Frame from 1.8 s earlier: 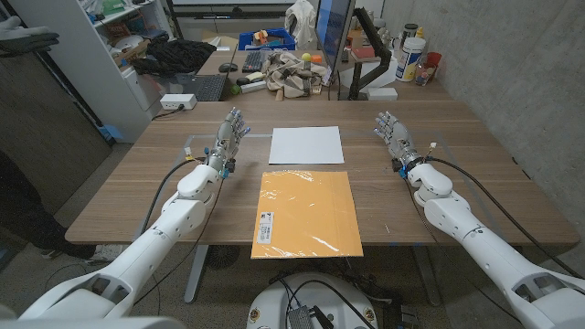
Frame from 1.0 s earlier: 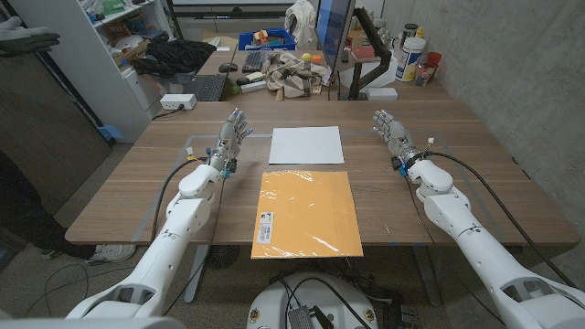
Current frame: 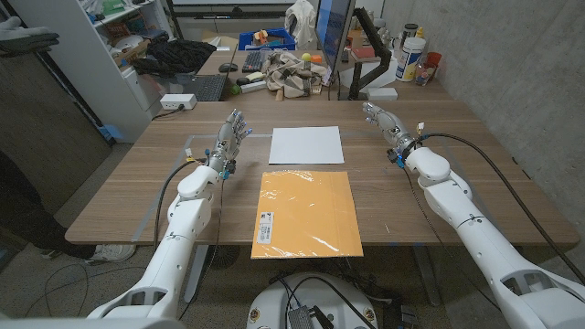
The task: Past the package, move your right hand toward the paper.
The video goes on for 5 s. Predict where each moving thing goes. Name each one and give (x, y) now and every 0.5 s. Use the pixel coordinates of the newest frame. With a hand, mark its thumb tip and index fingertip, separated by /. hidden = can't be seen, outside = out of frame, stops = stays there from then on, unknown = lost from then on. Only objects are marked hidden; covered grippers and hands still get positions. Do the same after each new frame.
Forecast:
right robot hand: (367, 120)/(365, 105) (362, 115)/(359, 101) (357, 111)/(351, 98) (350, 108)/(343, 96) (341, 104)/(335, 94) (333, 102)/(328, 93) (325, 100)/(323, 93) (319, 101)/(318, 93) (314, 104)/(312, 94) (308, 106)/(307, 96) (302, 109)/(301, 98)

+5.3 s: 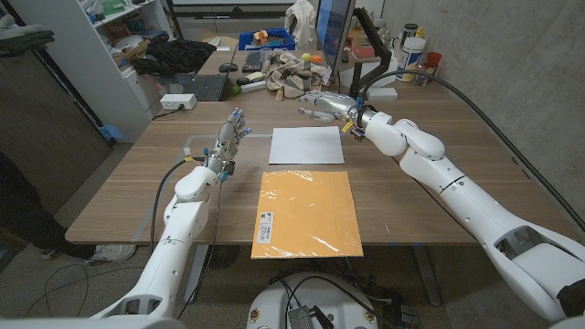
right robot hand: (299, 111)/(298, 99) (295, 114)/(294, 102) (291, 117)/(290, 106) (288, 119)/(286, 109) (287, 122)/(286, 111) (288, 124)/(287, 114) (287, 127)/(286, 117) (287, 130)/(285, 121) (285, 132)/(283, 124) stops

